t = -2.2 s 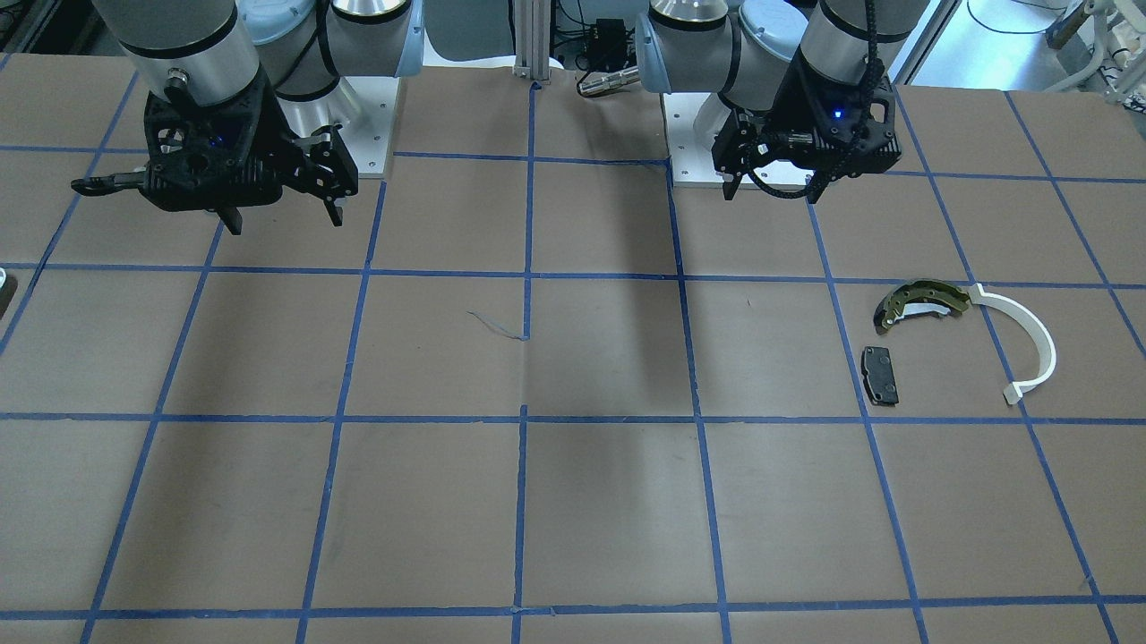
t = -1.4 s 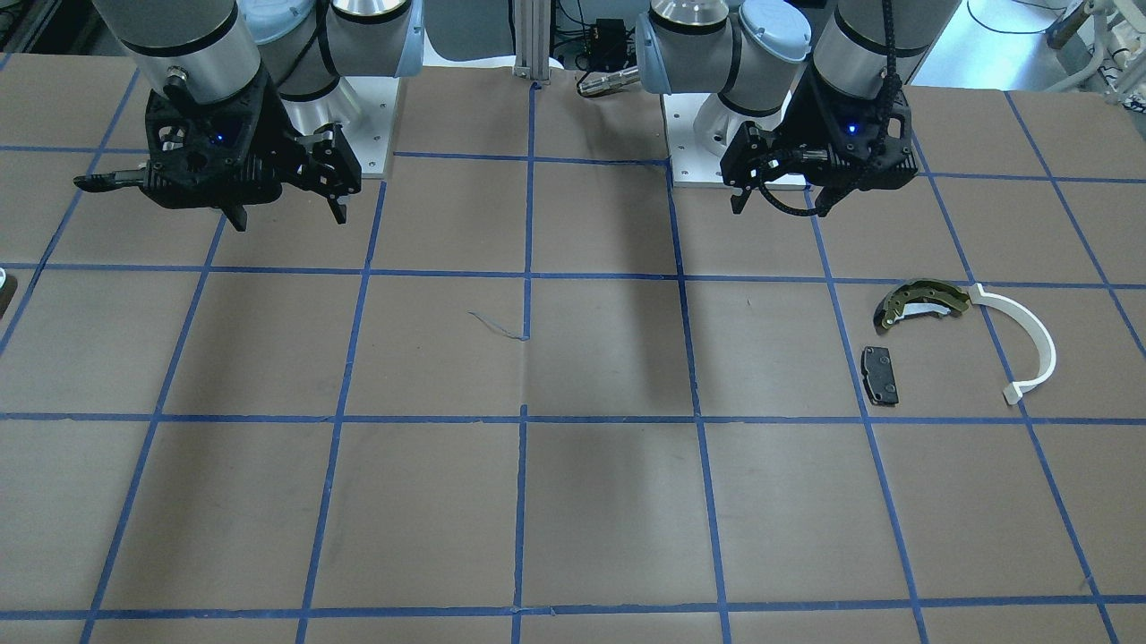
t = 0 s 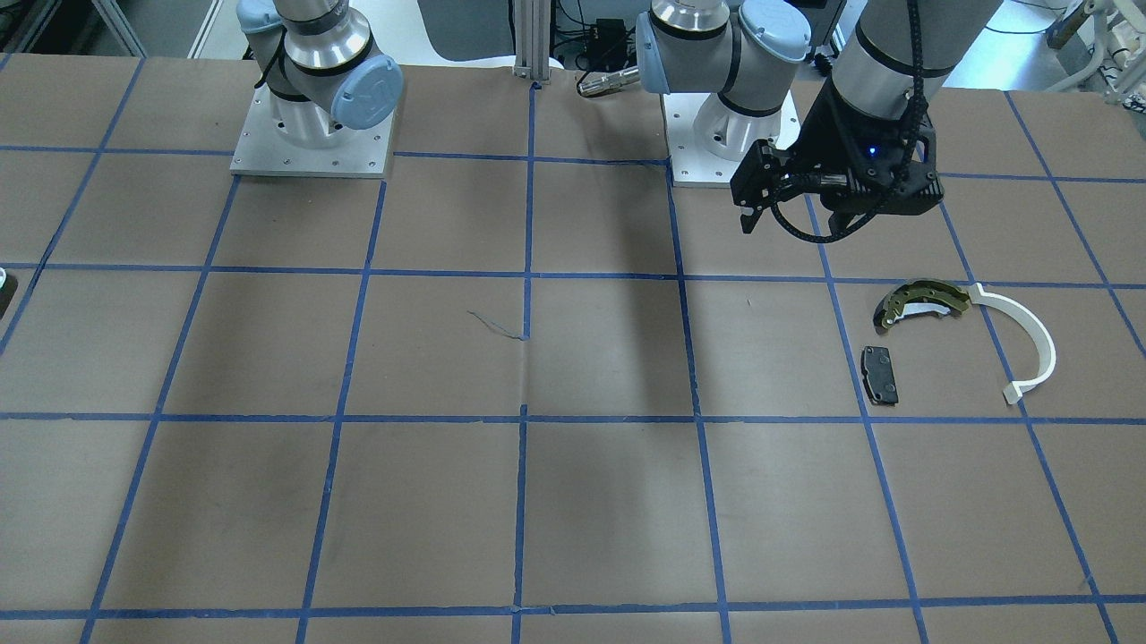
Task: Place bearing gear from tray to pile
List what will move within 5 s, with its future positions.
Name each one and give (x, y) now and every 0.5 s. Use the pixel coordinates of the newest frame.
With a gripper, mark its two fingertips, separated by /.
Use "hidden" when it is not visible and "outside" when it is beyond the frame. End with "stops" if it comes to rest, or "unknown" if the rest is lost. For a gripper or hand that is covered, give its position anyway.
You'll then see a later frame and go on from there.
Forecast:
robot's right gripper: outside outside outside outside outside outside outside outside outside (255, 311)/(237, 310) (505, 302)/(489, 299)

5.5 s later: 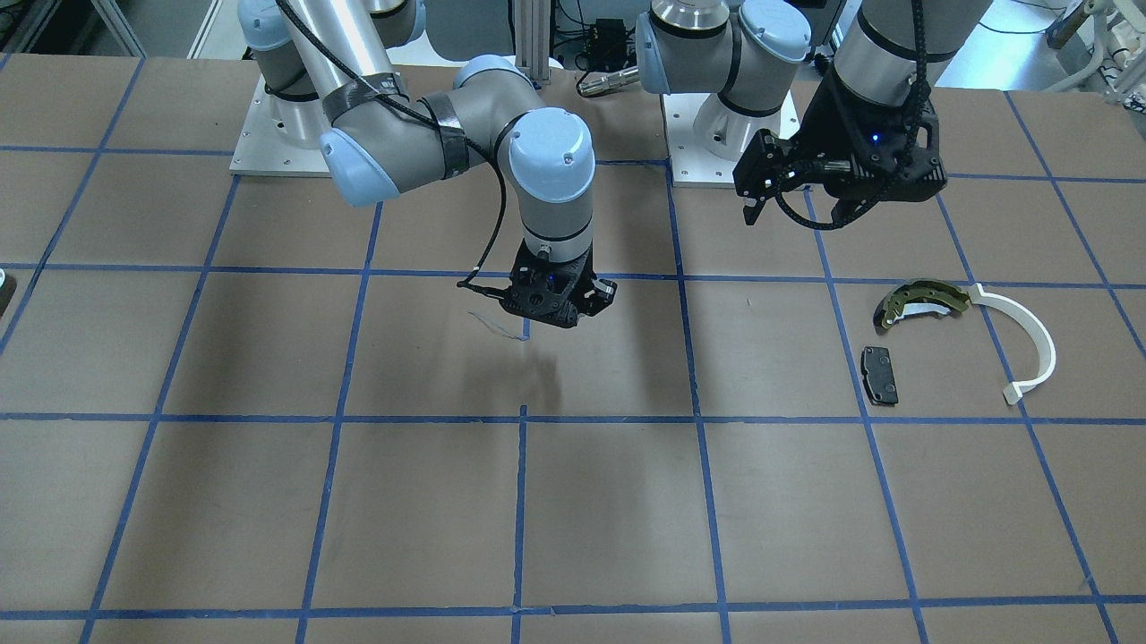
robot's left gripper: (830, 224)/(750, 221) (830, 224)/(751, 221) (826, 228)/(747, 225) (773, 251)/(700, 242) (681, 282)/(616, 269) (667, 313)/(605, 310) (647, 337)/(586, 336) (628, 343)/(569, 341) (614, 346)/(563, 344) (595, 345)/(577, 344) (617, 359)/(598, 359)
robot's right gripper: (570, 320)/(555, 316) (543, 349)/(486, 339) (312, 328)/(237, 326) (46, 278)/outside outside outside outside outside outside outside outside

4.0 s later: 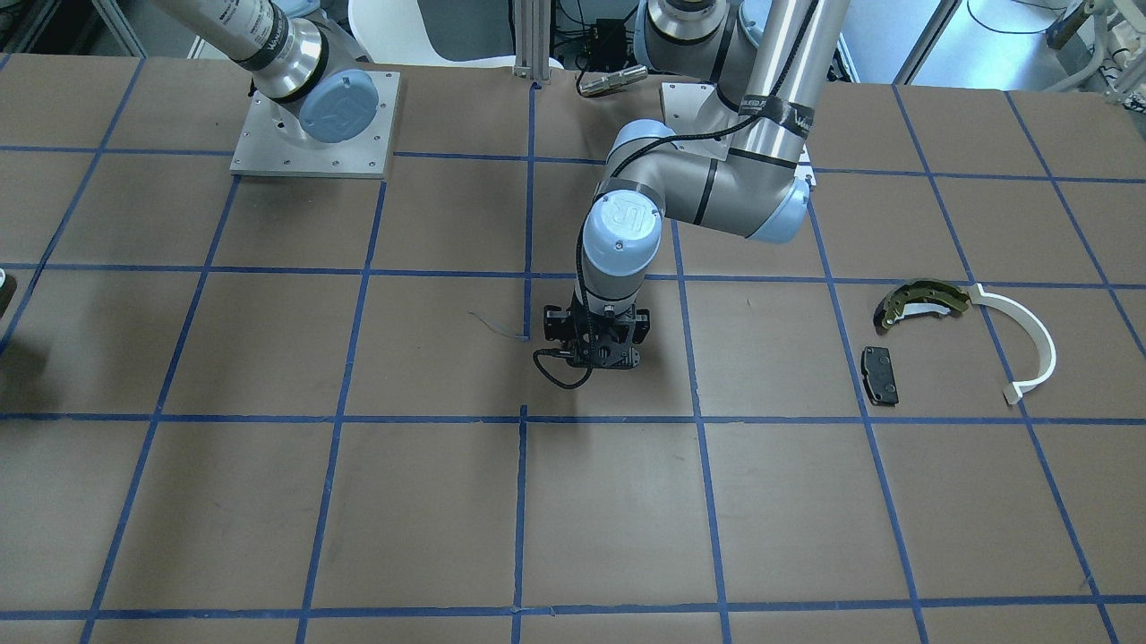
robot's left gripper: (613, 346)/(563, 344) (595, 345)/(577, 344) (619, 360)/(600, 360) (733, 385)/(712, 386) (860, 382)/(839, 380) (916, 357)/(896, 354) (933, 355)/(914, 351) (929, 359)/(911, 356) (933, 366)/(908, 361) (967, 370)/(910, 360) (911, 386)/(842, 382)
robot's right gripper: outside outside outside outside (184, 333)/(173, 332) (433, 327)/(423, 325) (575, 358)/(564, 355) (583, 373)/(533, 361) (444, 357)/(370, 355) (323, 296)/(238, 294) (313, 251)/(225, 249)

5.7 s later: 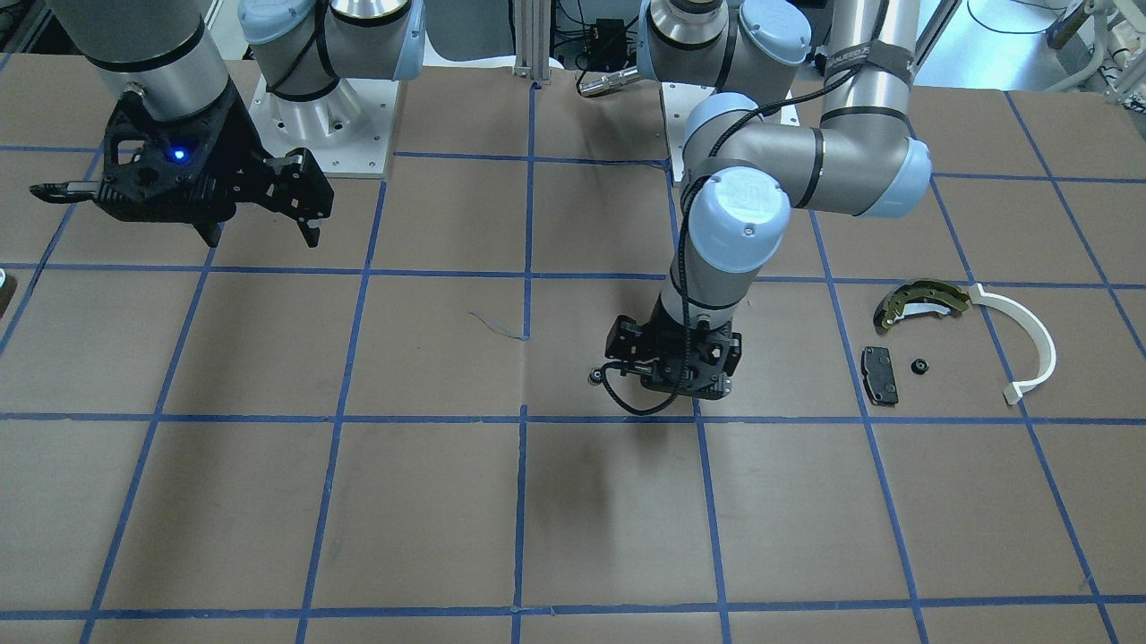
robot's left gripper: (696, 381)/(629, 371) (648, 374)/(586, 362) (637, 379)/(577, 367) (630, 381)/(573, 370) (625, 379)/(575, 369) (616, 378)/(589, 373) (624, 383)/(609, 381) (732, 403)/(716, 403) (899, 384)/(883, 382) (984, 368)/(969, 366) (967, 379)/(953, 376)
robot's right gripper: (311, 241)/(221, 240) (314, 241)/(225, 241) (317, 242)/(228, 243) (319, 246)/(232, 247) (320, 246)/(232, 250) (319, 253)/(231, 257) stops

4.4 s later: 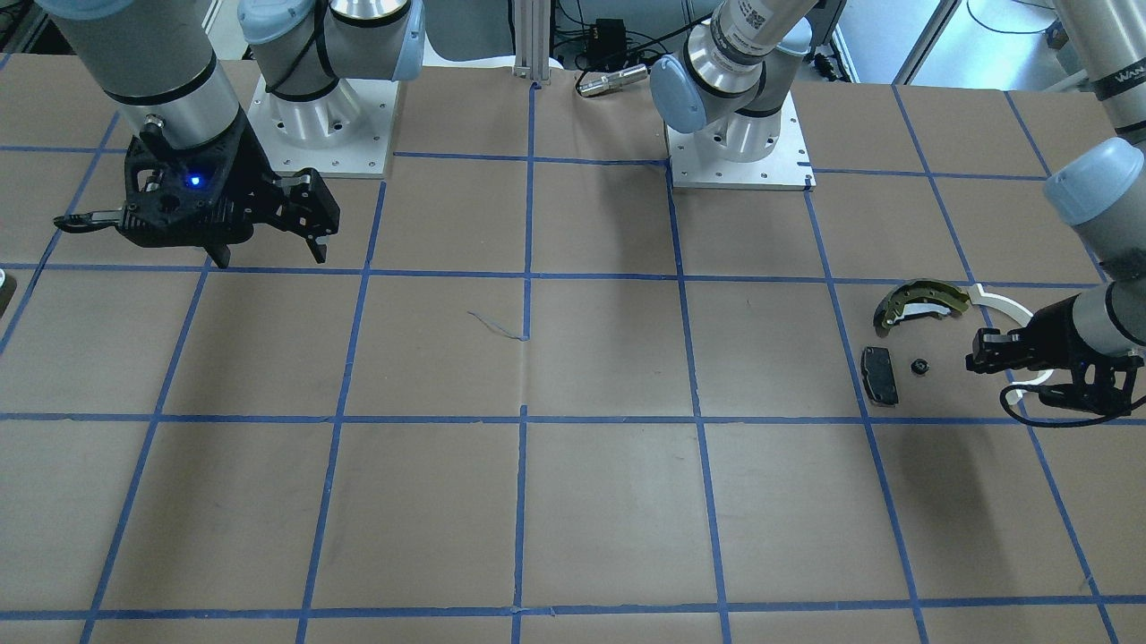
robot's left gripper: (981, 367)/(966, 365) (971, 379)/(956, 376) (951, 372)/(937, 369) (946, 365)/(932, 362) (944, 363)/(931, 361) (963, 363)/(922, 356) (998, 368)/(939, 361) (987, 371)/(913, 362) (881, 316)/(794, 301) (799, 276)/(715, 259) (820, 266)/(737, 253)

